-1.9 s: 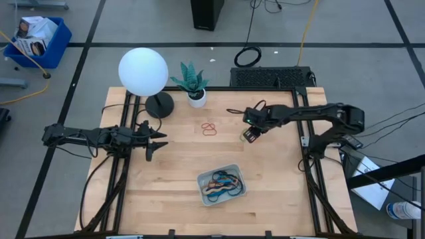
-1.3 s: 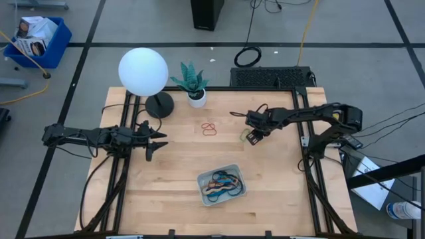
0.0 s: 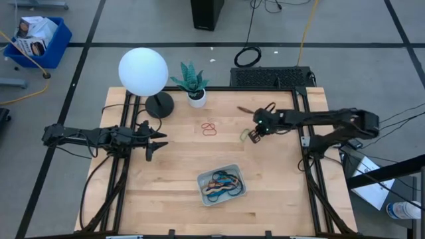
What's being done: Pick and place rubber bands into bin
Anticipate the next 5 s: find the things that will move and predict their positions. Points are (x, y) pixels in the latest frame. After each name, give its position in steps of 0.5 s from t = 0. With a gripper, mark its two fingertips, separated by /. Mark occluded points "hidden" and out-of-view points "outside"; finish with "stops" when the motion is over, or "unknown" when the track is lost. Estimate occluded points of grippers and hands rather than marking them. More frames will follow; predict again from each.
orange rubber band: hidden (247, 114) (241, 131) (229, 154) (217, 177) (218, 180) (219, 180) (220, 178) stops
robot's right gripper: (256, 131)/(256, 131) (250, 110)/(250, 110) (244, 123)/(244, 123) (223, 161)/(223, 161) (219, 172)/(219, 172) (221, 174)/(221, 174) (224, 174)/(224, 174) (224, 176)/(223, 171) (225, 165)/(225, 158) (237, 147)/(237, 139) (235, 141)/(235, 133)

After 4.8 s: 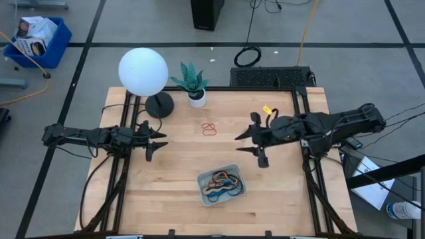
robot's right gripper: (237, 148)/(236, 140) (236, 136)/(237, 129) (243, 138)/(244, 131) (242, 144)/(243, 138) (241, 140)/(242, 134) stops

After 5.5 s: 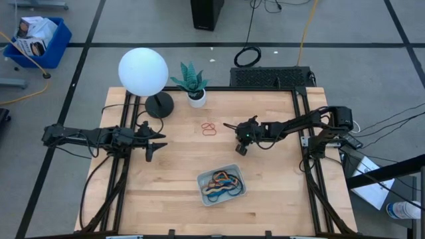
green rubber band: hidden hidden (249, 110) (235, 135) hidden hidden hidden hidden (229, 177) stops
robot's right gripper: (241, 140)/(241, 140) (234, 130)/(234, 129) (246, 111)/(246, 111) (235, 139)/(235, 139) (229, 169)/(229, 169) (229, 178)/(229, 178) (230, 179)/(229, 178) (230, 178)/(229, 172) (234, 153)/(233, 145) (253, 131)/(253, 124) (262, 128)/(262, 123)

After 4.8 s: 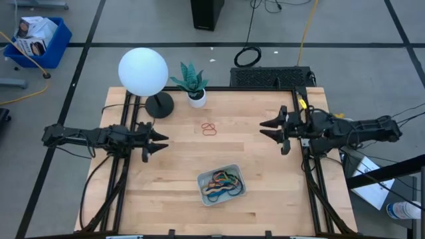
red rubber band: (209, 129) (209, 129) (209, 129) (209, 129) (209, 129) (209, 129) (209, 129) (205, 116) (193, 123) (193, 157) (210, 178)
robot's left gripper: (169, 138)/(169, 145) (175, 127)/(176, 134) (197, 118)/(197, 126) (208, 121)/(209, 128) (205, 125)/(206, 132) (206, 128)/(206, 130) (207, 129)/(207, 129) (205, 115)/(205, 115) (185, 113)/(185, 113) (191, 148)/(191, 148) (206, 172)/(206, 172)

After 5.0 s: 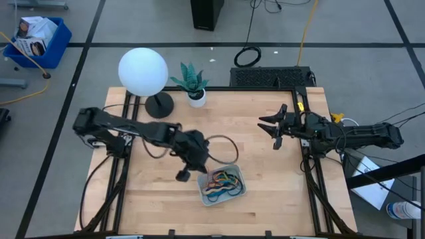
robot's left gripper: (206, 172)/(206, 172) (207, 180)/(207, 180) (207, 180)/(207, 181) (207, 178)/(207, 180) (209, 173)/(207, 180) (188, 128)/(185, 139) (153, 126)/(151, 136) (146, 129)/(143, 138) (157, 134)/(155, 142) (164, 137)/(162, 145) (167, 140)/(165, 147)
robot's right gripper: (258, 123)/(259, 118) (255, 125)/(256, 121) (254, 126)/(255, 121) (254, 126)/(255, 121) (254, 126)/(255, 121) (260, 124)/(260, 119) (265, 125)/(265, 120) (271, 123)/(271, 118) (271, 128)/(271, 123) (271, 131)/(271, 126) (271, 131)/(271, 127)

